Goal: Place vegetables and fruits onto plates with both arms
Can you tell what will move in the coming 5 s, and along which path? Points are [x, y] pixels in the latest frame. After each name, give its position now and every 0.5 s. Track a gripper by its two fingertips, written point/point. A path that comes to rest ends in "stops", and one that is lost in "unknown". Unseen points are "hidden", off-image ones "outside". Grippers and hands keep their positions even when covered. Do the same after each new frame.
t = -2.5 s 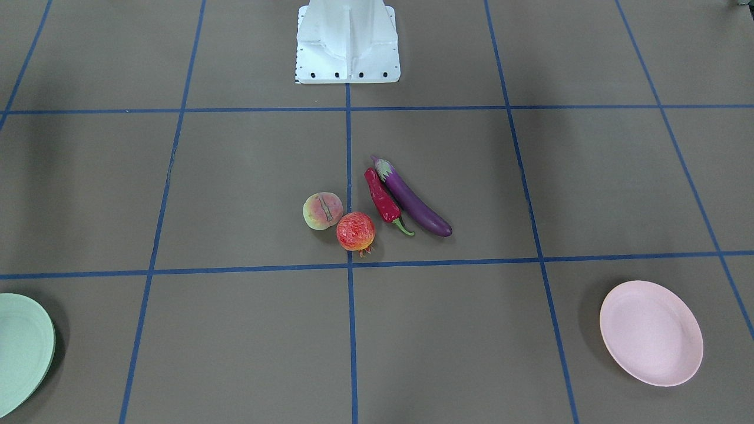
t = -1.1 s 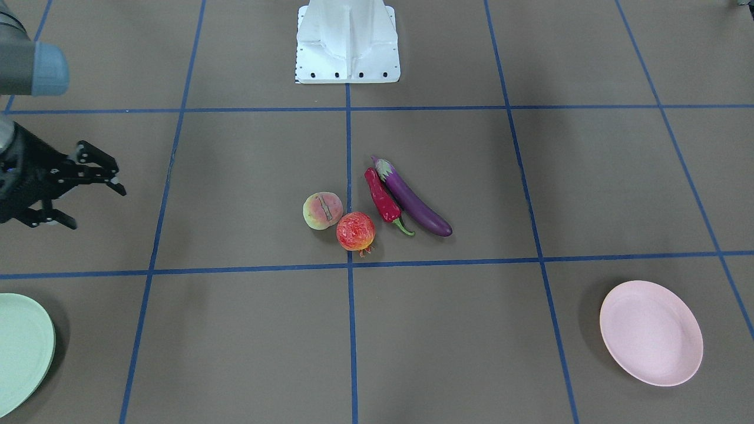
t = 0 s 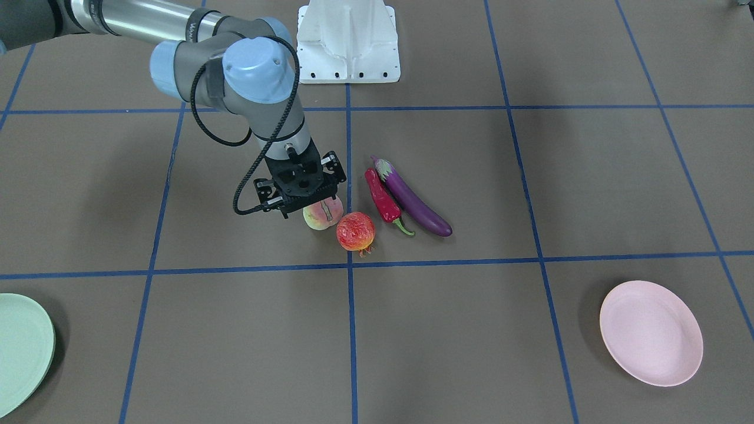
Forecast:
pink-yellow peach: [323, 211] [323, 211] [323, 211] [297, 224] [241, 250] [143, 290] [44, 329] [14, 348] [23, 358] [20, 375] [20, 375]
robot's right gripper: [330, 197]/[286, 215] [346, 198]/[305, 213] [342, 202]/[303, 216] [338, 204]/[304, 216] [261, 239]/[220, 257] [89, 314]/[39, 341] [8, 336]/outside [11, 337]/outside [86, 318]/[27, 343] [262, 271]/[209, 289] [376, 221]/[330, 233]

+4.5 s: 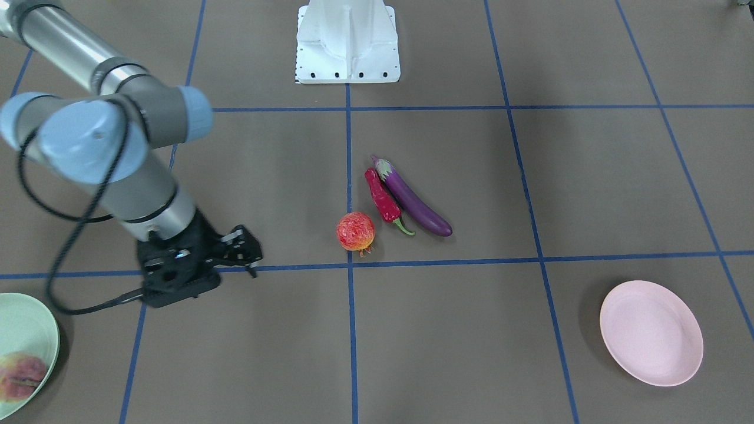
red pomegranate: [356, 232] [356, 232] [356, 232] [350, 239] [327, 257] [155, 329] hidden hidden hidden hidden hidden
robot's left gripper: outside outside outside outside outside outside outside outside outside outside outside/[752, 149]
robot's right gripper: [249, 276]/[196, 294] [374, 222]/[328, 234] [383, 219]/[341, 229] [373, 225]/[337, 234] [348, 247]/[313, 257] [181, 311]/[137, 331] outside outside outside outside outside

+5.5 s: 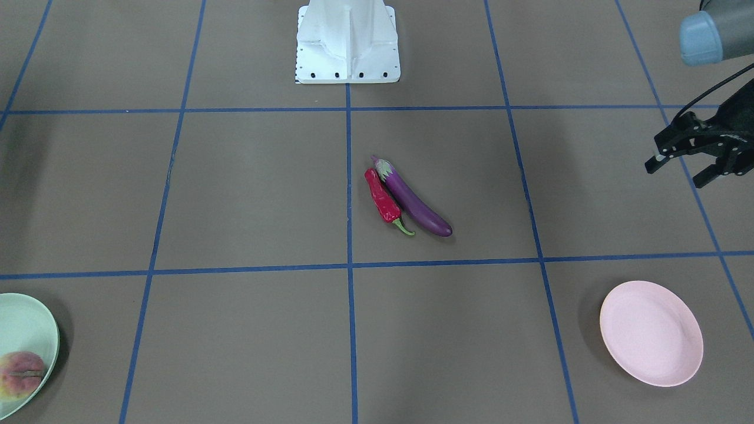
purple eggplant: [412, 199] [412, 199] [412, 199] [414, 199] [418, 199] [422, 199] [508, 244] [605, 293] [628, 309] [636, 319] [638, 319]
robot's left gripper: [694, 185]/[647, 171] [568, 183]/[527, 177] [479, 190]/[445, 202] [445, 202]/[417, 219] [437, 211]/[419, 222] [439, 216]/[425, 223] [504, 257]/[487, 260] [619, 319]/[598, 318] [664, 346]/[641, 344] [673, 354]/[621, 351] [577, 326]/[528, 330]

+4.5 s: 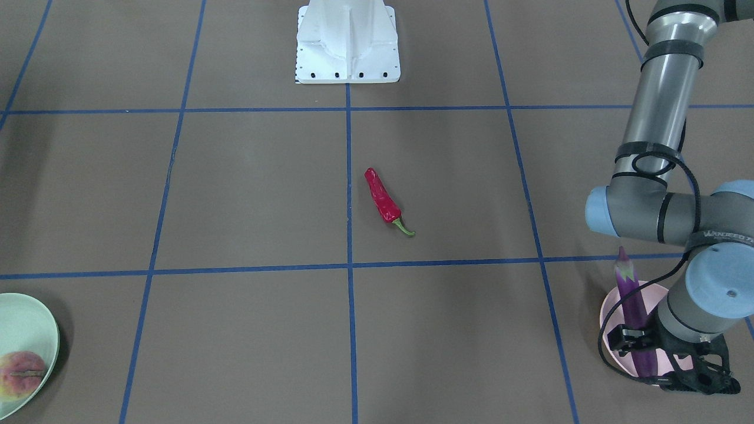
red chili pepper: [385, 201] [385, 201] [385, 201] [385, 201] [389, 203] [450, 233] [511, 263] [588, 297] [678, 334] [670, 343] [670, 343]
robot's left gripper: [676, 354]/[624, 351] [587, 331]/[538, 333] [465, 268]/[424, 276] [419, 218]/[382, 230] [401, 197]/[373, 207] [396, 195]/[384, 199] [470, 229]/[455, 231] [634, 314]/[615, 312] [702, 342]/[682, 340] [714, 338]/[665, 332] [743, 290]/[687, 282]

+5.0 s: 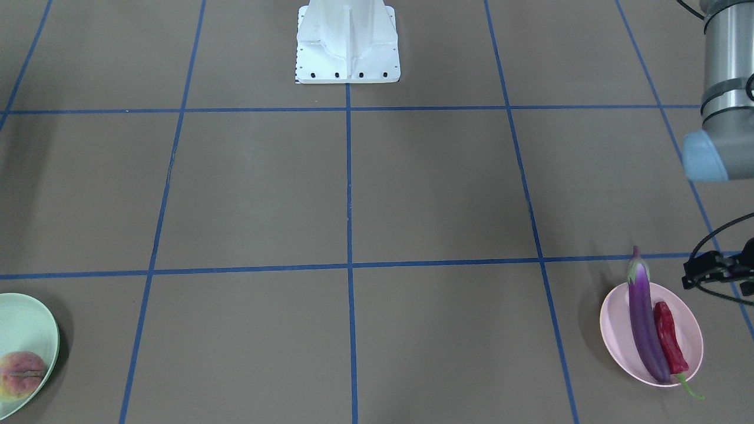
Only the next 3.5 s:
robot's left gripper: [743, 290]/[687, 282] outside/[728, 179] outside outside outside outside stops

